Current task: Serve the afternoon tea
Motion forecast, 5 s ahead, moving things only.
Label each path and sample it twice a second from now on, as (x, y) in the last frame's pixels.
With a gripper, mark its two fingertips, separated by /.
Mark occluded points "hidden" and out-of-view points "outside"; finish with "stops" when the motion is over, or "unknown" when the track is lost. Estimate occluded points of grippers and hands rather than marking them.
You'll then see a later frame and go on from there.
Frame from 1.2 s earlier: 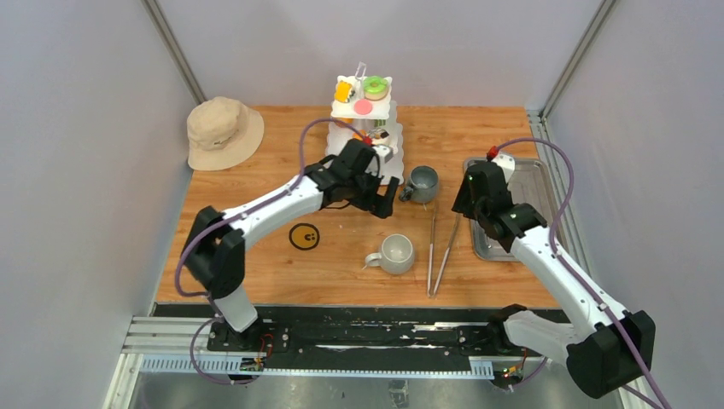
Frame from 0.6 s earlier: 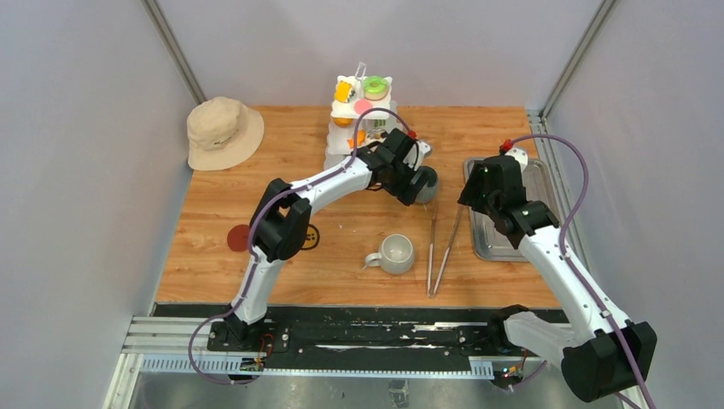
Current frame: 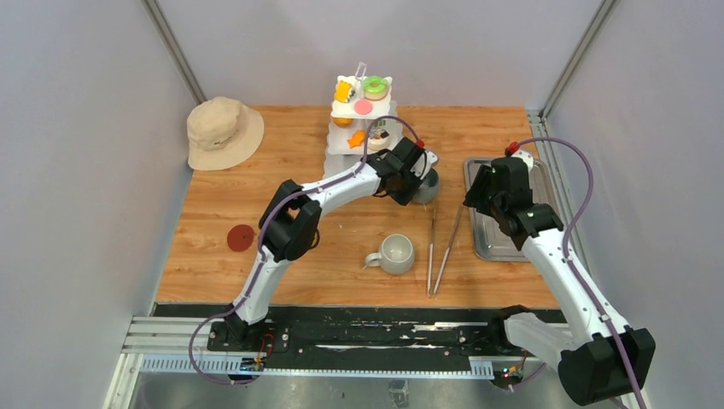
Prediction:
dark grey mug: (422, 184) (382, 195) hidden hidden hidden hidden (234, 233) stops
robot's left gripper: (405, 198)/(408, 201) (362, 210)/(366, 214) (266, 237)/(272, 236) (245, 249)/(250, 246) (243, 252)/(247, 249) (237, 253)/(249, 244) (228, 218)/(251, 206) (321, 234)/(346, 254) (356, 241)/(373, 270) (370, 251)/(380, 270) (365, 253)/(368, 257)
robot's right gripper: (469, 194)/(488, 201) (469, 197)/(487, 204) (458, 198)/(475, 203) (451, 200)/(467, 205) (450, 203)/(466, 207) (449, 204)/(465, 209) (450, 207)/(467, 211) (455, 210)/(474, 215) (457, 215)/(476, 220) (460, 218)/(479, 223) (461, 219)/(479, 225)

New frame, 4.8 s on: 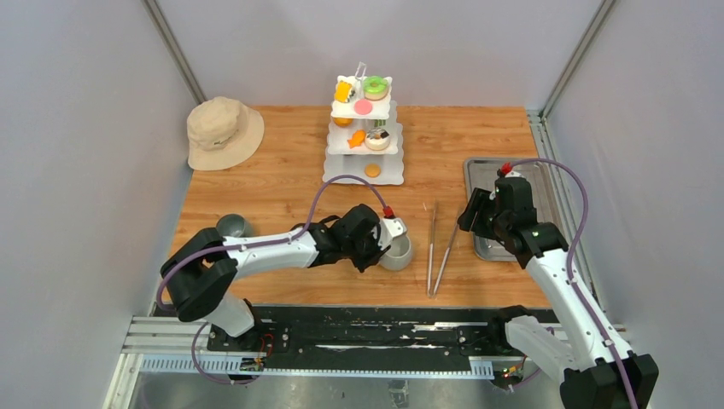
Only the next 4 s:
light grey mug: (391, 252) hidden hidden hidden hidden (304, 234) stops
robot's left gripper: (375, 257)/(377, 262) (337, 236)/(342, 238) (303, 244)/(309, 244) (299, 254)/(305, 253) (302, 253)/(307, 252) (298, 250)/(311, 248) (281, 241)/(311, 236) (286, 187)/(323, 185) (293, 142)/(331, 142)
robot's right gripper: (460, 220)/(479, 225) (460, 220)/(479, 225) (460, 220)/(478, 225) (459, 221)/(477, 226) (458, 221)/(477, 226) (458, 221)/(477, 226) (458, 215)/(478, 221) (469, 169)/(495, 172) (505, 156)/(534, 162)

